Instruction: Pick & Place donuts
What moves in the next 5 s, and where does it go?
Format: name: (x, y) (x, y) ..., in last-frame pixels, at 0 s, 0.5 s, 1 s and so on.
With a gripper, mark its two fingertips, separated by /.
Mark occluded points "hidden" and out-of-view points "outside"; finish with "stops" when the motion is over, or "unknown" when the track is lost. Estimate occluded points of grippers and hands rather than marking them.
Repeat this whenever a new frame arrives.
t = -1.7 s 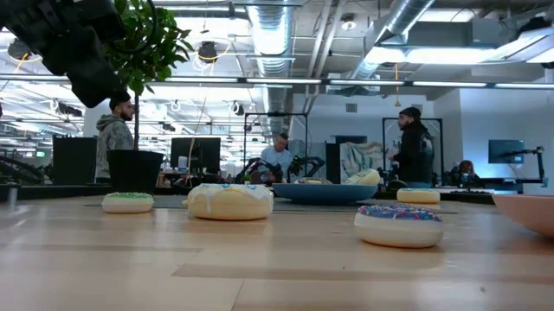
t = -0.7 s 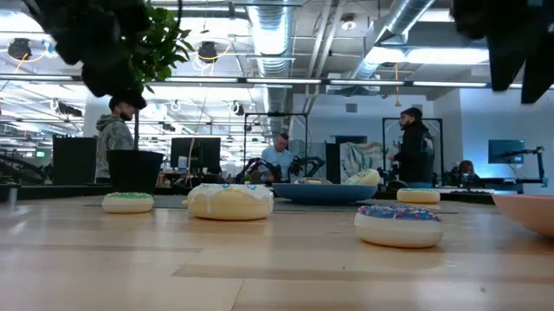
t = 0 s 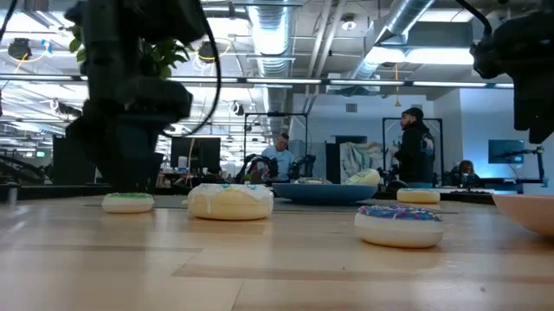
green sprinkled donut: (127, 202) (130, 202) (132, 202) (133, 202) (135, 203) (127, 197) (244, 95) (392, 70) (490, 150) (542, 192) hidden
robot's left gripper: (121, 196)/(141, 193) (122, 192)/(151, 192) (122, 191)/(151, 192) (114, 218)/(144, 225) (125, 212)/(148, 217) (119, 213)/(140, 217) (193, 142)/(218, 134) (386, 77)/(416, 51) (542, 173)/outside outside (531, 192)/outside
robot's right gripper: (523, 131)/(537, 142) (518, 124)/(535, 138) (510, 123)/(529, 137) (505, 122)/(523, 136) (505, 122)/(523, 136) (505, 122)/(523, 136) (512, 121)/(524, 136) (521, 126)/(529, 138) stops

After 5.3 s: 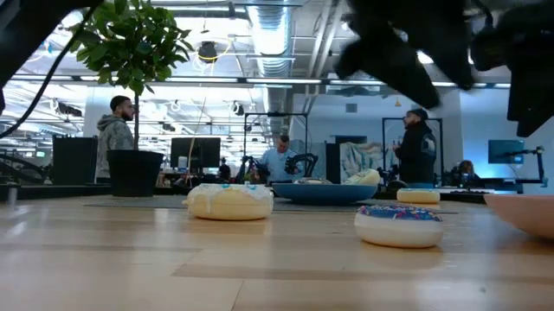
large white-iced donut: (229, 201) (229, 201) (229, 201) (229, 201) (229, 201) (230, 202) (237, 193) (253, 167) (270, 141) (289, 137) (312, 166)
robot's left gripper: (443, 113)/(479, 97) (317, 99)/(317, 99) (147, 99)/(147, 99) (87, 106)/(87, 106) (61, 127)/(61, 127) (60, 127)/(60, 127) (55, 127)/(55, 127) (56, 127)/(56, 127) (66, 120)/(66, 120) (101, 114)/(101, 114) (117, 110)/(117, 110)
robot's right gripper: (515, 122)/(524, 136) (493, 102)/(503, 125) (337, 80)/(349, 108) (270, 138)/(298, 148) (235, 161)/(273, 172) (240, 184)/(276, 189) (231, 208)/(268, 210) (238, 201)/(257, 203) (243, 112)/(256, 118) (303, 147)/(310, 147) (314, 168)/(320, 168)

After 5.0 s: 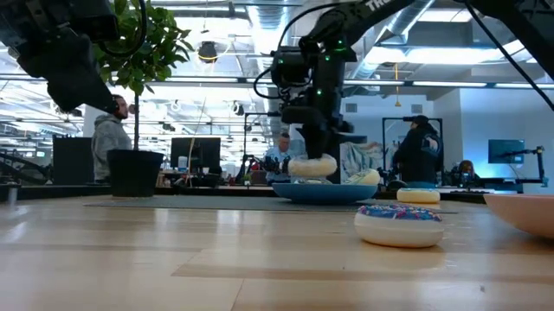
large white-iced donut: (312, 166) (314, 175) (313, 184) stops
robot's left gripper: (117, 110)/(117, 110) (116, 110)/(116, 110) (116, 110)/(116, 110) (120, 107)/(120, 107) (135, 125)/(131, 113) (178, 65)/(169, 39) (102, 101)/(113, 77) outside outside outside outside
robot's right gripper: (314, 168)/(320, 168) (316, 169)/(326, 168) (317, 161)/(328, 161) (324, 111)/(339, 117) (413, 90)/(432, 99) (516, 97)/(516, 101) (550, 124)/(550, 125) (552, 129)/(551, 129) stops

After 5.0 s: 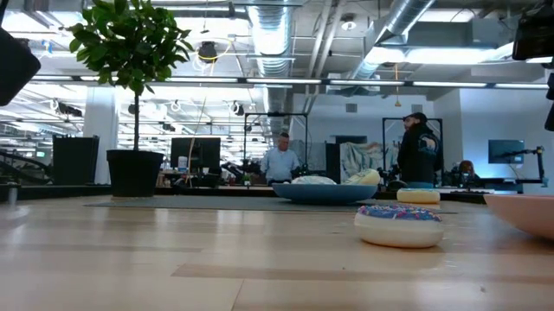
light blue sprinkled donut: hidden hidden (358, 53) (460, 111) (540, 162) (536, 181) hidden hidden hidden hidden hidden
robot's left gripper: outside outside (349, 77)/(380, 51) (522, 111)/outside outside (538, 161)/outside (490, 103)/(540, 75) (324, 64)/(325, 64) (191, 71)/(190, 71) (136, 43)/(136, 43) (130, 53)/(130, 53)
robot's right gripper: (552, 129)/(552, 129) (551, 129)/(551, 129) (550, 124)/(550, 125) (551, 123)/(551, 123) (552, 123)/(552, 123) (552, 123)/(552, 123) (552, 123)/(552, 123) (551, 120)/(551, 120) (551, 114)/(551, 115) (543, 103)/(543, 104) (430, 79)/(430, 80)

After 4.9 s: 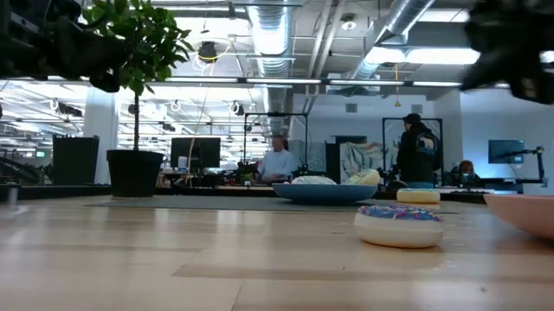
dark blue sprinkled donut: (399, 226) (399, 226) (399, 226) (399, 226) (399, 226) (400, 224) (421, 213) (472, 188) (523, 162) (531, 196) (537, 200)
robot's left gripper: (131, 48)/(131, 48) (129, 66)/(129, 66) stops
robot's right gripper: (463, 93)/(463, 94) (342, 72)/(342, 72) (333, 80)/(333, 80) (367, 116)/(360, 125) (386, 218)/(393, 209) (409, 239)/(413, 228) (419, 231)/(419, 226) (451, 130)/(446, 130) (529, 171)/(532, 177) (544, 213)/(544, 211) outside

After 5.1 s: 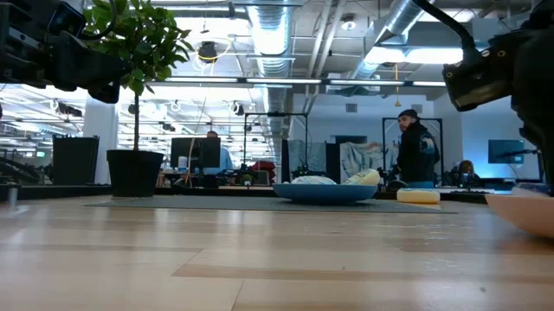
robot's right gripper: outside outside outside outside (510, 113)/(541, 139) (453, 120)/(490, 143) (436, 123)/(472, 144) (375, 138)/(403, 151) (364, 158)/(385, 163) (391, 165)/(410, 166) (406, 193)/(426, 193)

